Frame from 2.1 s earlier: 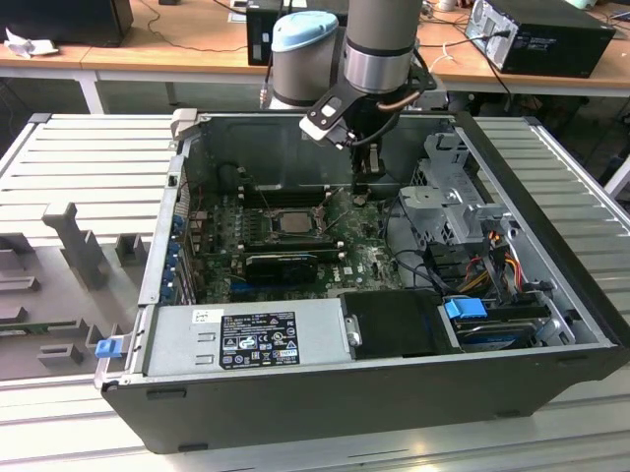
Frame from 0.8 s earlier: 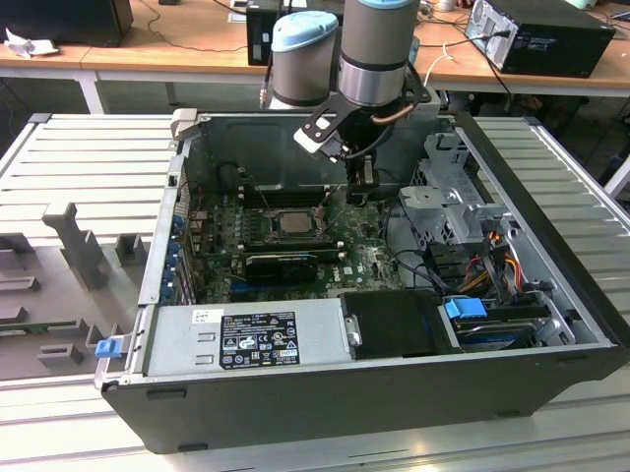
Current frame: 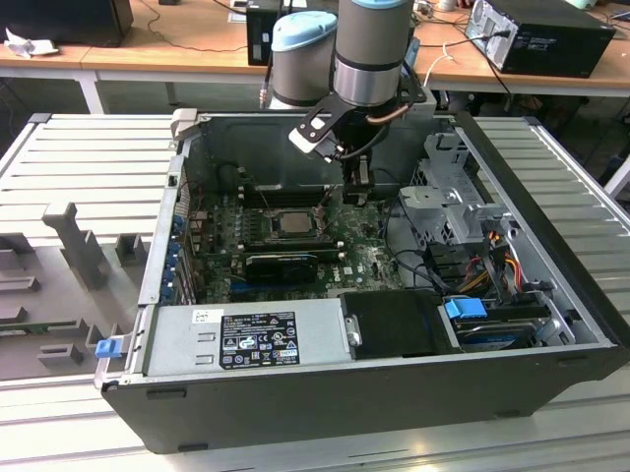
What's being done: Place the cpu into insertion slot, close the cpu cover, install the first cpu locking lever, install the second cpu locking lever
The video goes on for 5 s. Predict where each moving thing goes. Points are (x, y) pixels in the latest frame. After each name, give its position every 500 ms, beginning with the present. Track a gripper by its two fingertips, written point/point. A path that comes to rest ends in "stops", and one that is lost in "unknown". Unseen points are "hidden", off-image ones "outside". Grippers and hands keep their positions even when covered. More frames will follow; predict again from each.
metal CPU socket cover: (326, 208) (325, 208) (324, 207) (323, 207) (322, 207) (321, 206) (319, 206) (317, 206) (305, 215) (296, 222) (296, 222)
metal CPU locking lever: (335, 219) (333, 219) (332, 218) (331, 217) (330, 216) (328, 216) (325, 215) (322, 215) (307, 223) (295, 230) (295, 230)
gripper: (349, 203)/(349, 203) (347, 203)/(347, 203) (346, 203)/(346, 203) (345, 203)/(345, 203) (343, 203)/(343, 203) (341, 203)/(341, 203) (336, 204)/(336, 203) (333, 204)/(333, 203) (330, 204)/(330, 204) (325, 205)/(325, 205) (319, 211)/(319, 210)

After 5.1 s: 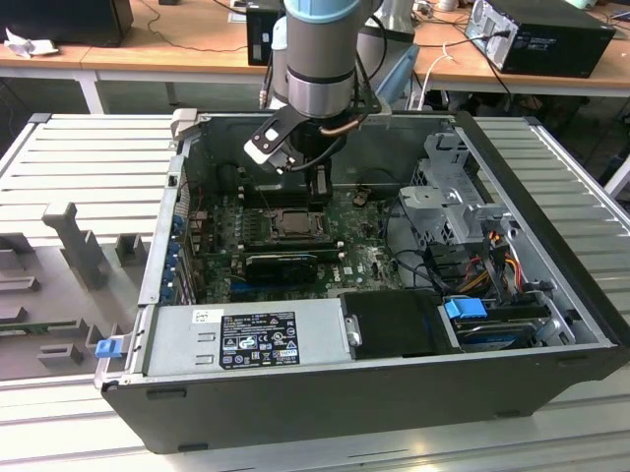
gripper: (315, 211)/(315, 211) (308, 212)/(307, 212) (303, 212)/(303, 212) (298, 213)/(298, 212) (297, 213)/(297, 212) (297, 211)/(297, 211) (298, 209)/(298, 209) (298, 205)/(298, 205) (298, 199)/(298, 199) (298, 192)/(298, 192) (298, 192)/(298, 191)

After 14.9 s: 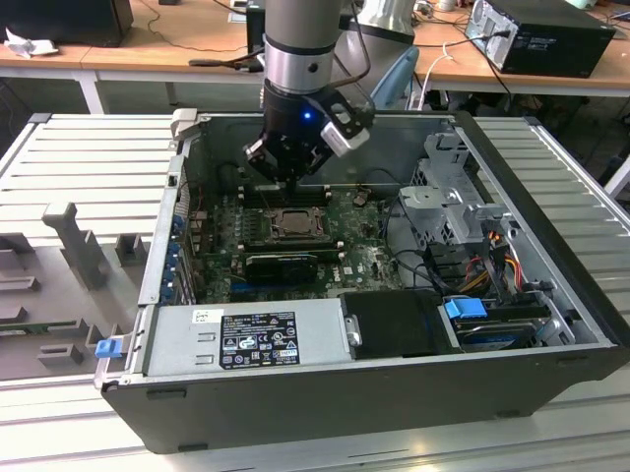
gripper: (288, 199)/(288, 199) (288, 199)/(288, 199) (289, 197)/(288, 197) (289, 197)/(288, 197) (289, 197)/(289, 197) (287, 197)/(286, 197) (280, 197)/(280, 197) (271, 197)/(270, 197) (253, 198)/(253, 198) (245, 192)/(245, 192) (250, 186)/(250, 186)

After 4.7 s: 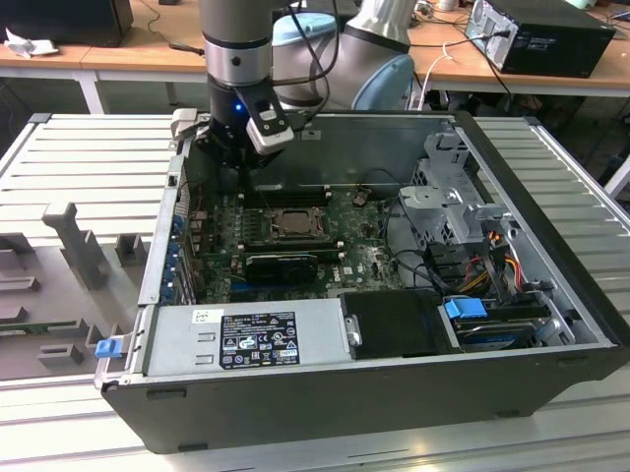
metal CPU locking lever: (261, 194) (263, 193) (265, 192) (271, 194) (278, 196) (284, 198) (290, 200) stops
gripper: (245, 187)/(245, 187) (252, 185)/(252, 185) (253, 186)/(252, 186) (256, 186)/(256, 186) (263, 186)/(262, 186) (270, 186)/(270, 186) (280, 186)/(280, 186) (284, 184)/(284, 184) (287, 186)/(287, 186) (288, 192)/(288, 192) (290, 193)/(290, 193)

